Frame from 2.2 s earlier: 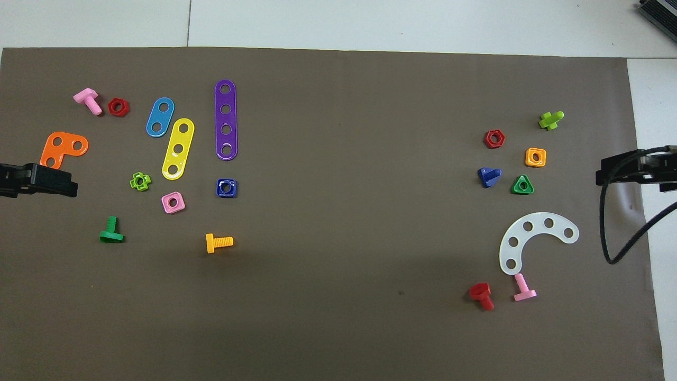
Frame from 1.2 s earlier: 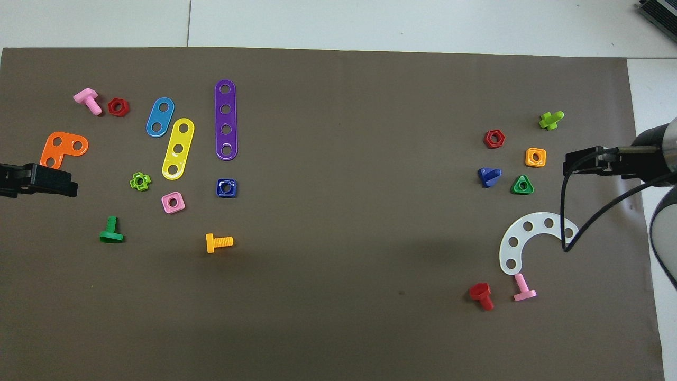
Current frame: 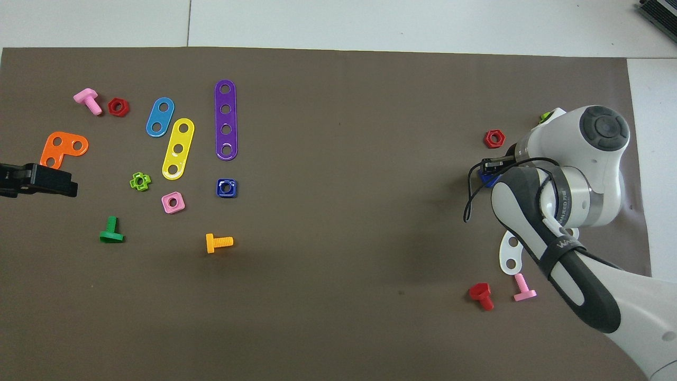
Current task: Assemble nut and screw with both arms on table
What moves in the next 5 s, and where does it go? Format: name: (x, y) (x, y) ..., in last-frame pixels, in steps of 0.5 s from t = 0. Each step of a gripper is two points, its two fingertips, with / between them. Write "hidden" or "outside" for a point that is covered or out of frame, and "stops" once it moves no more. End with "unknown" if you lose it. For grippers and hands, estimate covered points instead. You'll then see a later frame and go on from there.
blue screw: (489, 177) (489, 177) (491, 177) (498, 160) (429, 158) hidden hidden hidden (337, 187) stops
robot's left gripper: (70, 189)/(14, 190) (70, 189)/(14, 190) (70, 189)/(14, 190) (70, 189)/(14, 190) (70, 189)/(14, 190) (70, 189)/(14, 190) (71, 189)/(14, 190) (72, 185)/(15, 186) (87, 185)/(32, 184) (178, 168)/(132, 167) (225, 156)/(187, 154)
robot's right gripper: (506, 171)/(485, 172) (503, 174)/(484, 175) (496, 175)/(488, 175) (509, 157)/(500, 157) (449, 145)/(440, 144) (360, 167)/(351, 164) (335, 181)/(328, 179) (345, 188)/(325, 182) (416, 148)/(377, 131) (558, 152)/(508, 140) (640, 183)/(584, 173)

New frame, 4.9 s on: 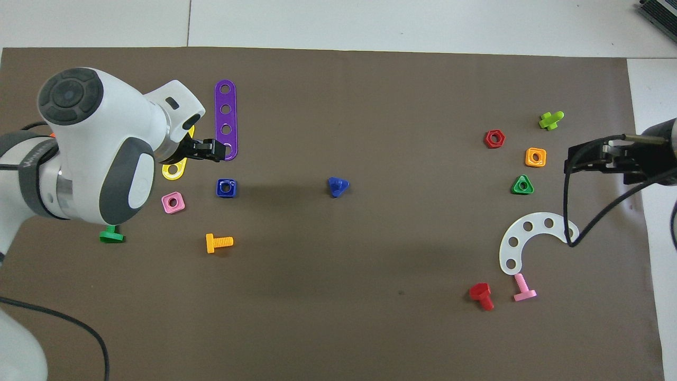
blue square nut: (226, 188) (226, 188) (226, 188) (227, 189) (232, 190) (232, 190) (231, 189) (231, 187) (255, 177) (303, 172) hidden
robot's left gripper: (215, 155)/(175, 154) (237, 168)/(203, 165) (236, 185)/(205, 181) (241, 187)/(211, 184) (250, 189)/(222, 186) (245, 189)/(221, 186) (239, 188)/(222, 185) (240, 185)/(222, 182) (264, 172)/(245, 172) (318, 169)/(298, 169) (338, 166)/(318, 166)
robot's right gripper: (622, 177)/(567, 167) (638, 186)/(583, 177) (658, 186)/(599, 177) stops

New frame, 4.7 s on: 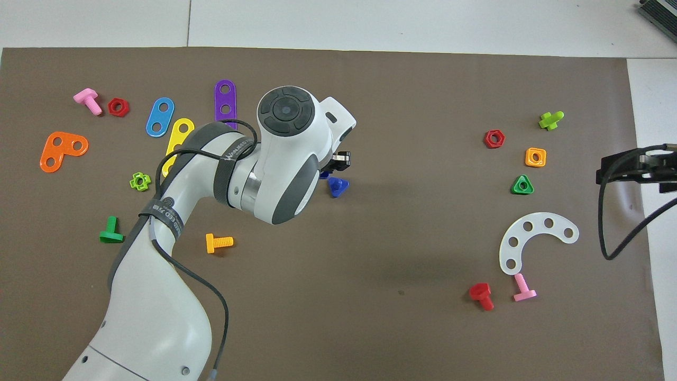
blue square nut: (324, 170) hidden hidden hidden hidden hidden hidden hidden hidden (334, 187) (334, 187)
robot's left gripper: (329, 167)/(310, 167) (344, 169)/(324, 169) (348, 175)/(329, 175) (347, 177)/(328, 176) (346, 177)/(328, 176) (347, 177)/(328, 176) (346, 182)/(327, 181) (345, 184)/(326, 183) (350, 183)/(321, 181) (342, 173)/(310, 172) (260, 139)/(224, 139)

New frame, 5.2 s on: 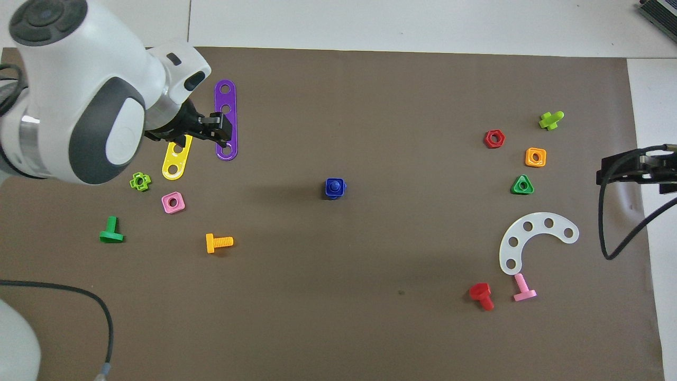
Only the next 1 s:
robot's left gripper: (221, 141)/(183, 141) (140, 156)/(88, 162) (88, 171)/(27, 176)

